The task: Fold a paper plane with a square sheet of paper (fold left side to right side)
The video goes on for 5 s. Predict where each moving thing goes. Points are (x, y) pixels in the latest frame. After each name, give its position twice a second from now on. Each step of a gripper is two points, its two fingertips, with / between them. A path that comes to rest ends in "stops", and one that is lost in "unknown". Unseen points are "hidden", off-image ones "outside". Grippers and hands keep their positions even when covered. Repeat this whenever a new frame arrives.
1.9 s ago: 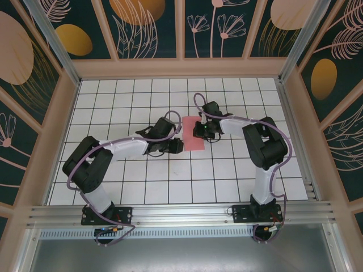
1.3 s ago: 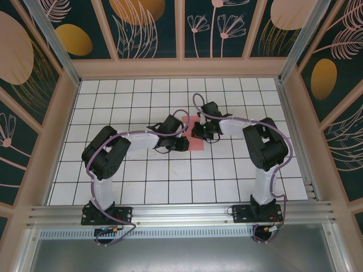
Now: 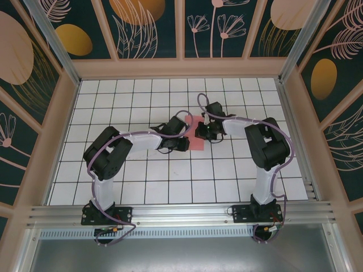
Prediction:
pink sheet of paper: (193, 133) (193, 133) (193, 133) (193, 133) (192, 133) (191, 133) (189, 132) (196, 105) (193, 99) stops
robot's left gripper: (184, 146)/(186, 146) (184, 146)/(186, 146) (176, 138)/(184, 140) (179, 135)/(188, 136) (185, 133)/(186, 133) (184, 131)/(185, 131) (173, 129)/(182, 129) (164, 119)/(176, 118) (178, 109)/(183, 109) (182, 109)/(183, 109) (183, 109)/(183, 109)
robot's right gripper: (196, 136)/(197, 136) (204, 131)/(204, 131) (211, 127)/(215, 128) (211, 137)/(217, 139) (206, 132)/(212, 135) (194, 129)/(200, 133) (191, 128)/(192, 128) (201, 106)/(201, 107) (199, 101)/(199, 101) stops

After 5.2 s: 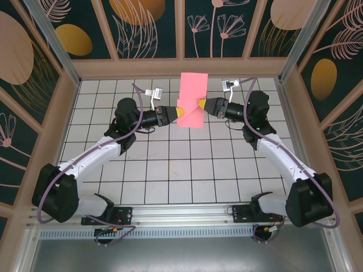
pink sheet of paper: (192, 100) (185, 114) (178, 127) (175, 138) (183, 138) (185, 139) stops
robot's left gripper: (183, 111)/(183, 111) (169, 122)/(169, 122) (172, 138)/(172, 138) (178, 144)/(179, 145) (188, 142)/(194, 145) (178, 125)/(188, 126) (161, 131)/(170, 128) (167, 131)/(175, 127) (172, 134)/(179, 131) (177, 135)/(181, 133) (178, 135)/(179, 135)
robot's right gripper: (199, 102)/(200, 102) (223, 110)/(231, 113) (230, 124)/(240, 128) (231, 129)/(240, 133) (229, 129)/(238, 132) (216, 132)/(225, 136) (190, 123)/(199, 125) (189, 125)/(197, 127) (189, 125)/(197, 127) (189, 125)/(197, 127) (194, 125)/(204, 126)

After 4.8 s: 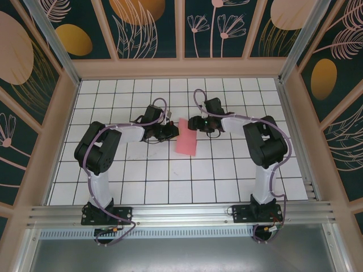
robot's left gripper: (179, 134)/(179, 134) (179, 135)/(179, 135) (179, 135)/(179, 135) (179, 136)/(179, 136) (176, 137)/(179, 136) (171, 129)/(176, 127) (186, 125)/(190, 124) (187, 129)/(191, 128) stops
robot's right gripper: (190, 126)/(199, 127) (186, 144)/(199, 140) (173, 160)/(185, 150) (175, 153)/(181, 148) (181, 147)/(181, 147) (182, 152)/(183, 151) (183, 151)/(183, 151) (185, 149)/(186, 149) (192, 145)/(192, 145) stops

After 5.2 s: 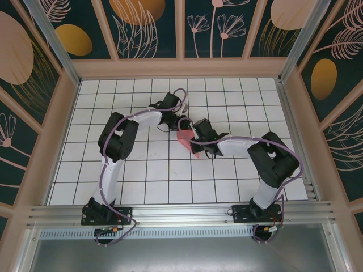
robot's left gripper: (187, 129)/(191, 128) (187, 129)/(191, 128) (186, 128)/(191, 128) (182, 123)/(186, 122) (185, 136)/(189, 135) (183, 140)/(187, 139) stops
robot's right gripper: (194, 142)/(195, 142) (195, 144)/(195, 143) (194, 144)/(195, 144) (194, 144)/(195, 144) (194, 144)/(195, 144) (194, 144)/(195, 144) (195, 138)/(200, 137) (186, 146)/(191, 145) (187, 151)/(192, 151) (190, 153)/(192, 152) (195, 157)/(196, 157)

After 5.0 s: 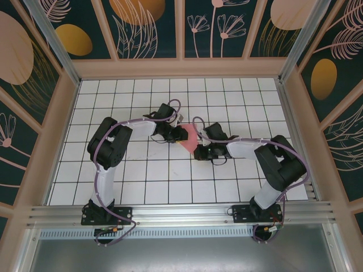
robot's left gripper: (183, 140)/(187, 139) (184, 140)/(187, 139) (183, 140)/(187, 139) (181, 138)/(185, 137) (188, 148)/(192, 147) (191, 149)/(194, 149) (190, 149)/(193, 149) (186, 145)/(189, 144) (182, 140)/(185, 139) (164, 127)/(169, 125) (164, 131)/(170, 129)
robot's right gripper: (195, 157)/(196, 157) (200, 159)/(201, 159) (195, 153)/(196, 154) (196, 156)/(197, 156) (196, 155)/(197, 156) (196, 156)/(197, 156) (197, 156)/(197, 156) (196, 155)/(197, 155) (196, 154)/(196, 154) (195, 154)/(196, 154) (192, 141)/(199, 141)

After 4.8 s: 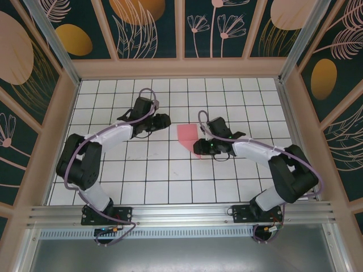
robot's left gripper: (162, 124)/(169, 122) (170, 136)/(176, 133) (174, 141)/(181, 138) (177, 142)/(183, 139) (180, 139)/(187, 137) (179, 140)/(186, 137) (183, 138)/(186, 137) (184, 138)/(185, 137) (185, 135)/(186, 134) stops
robot's right gripper: (195, 150)/(200, 150) (190, 140)/(198, 140) (194, 141)/(202, 141) (196, 140)/(202, 140) (197, 140)/(202, 140) (197, 140)/(203, 140) (199, 141)/(207, 140) (193, 147)/(204, 143) (191, 152)/(201, 147) (193, 149)/(201, 145) (195, 147)/(199, 145)

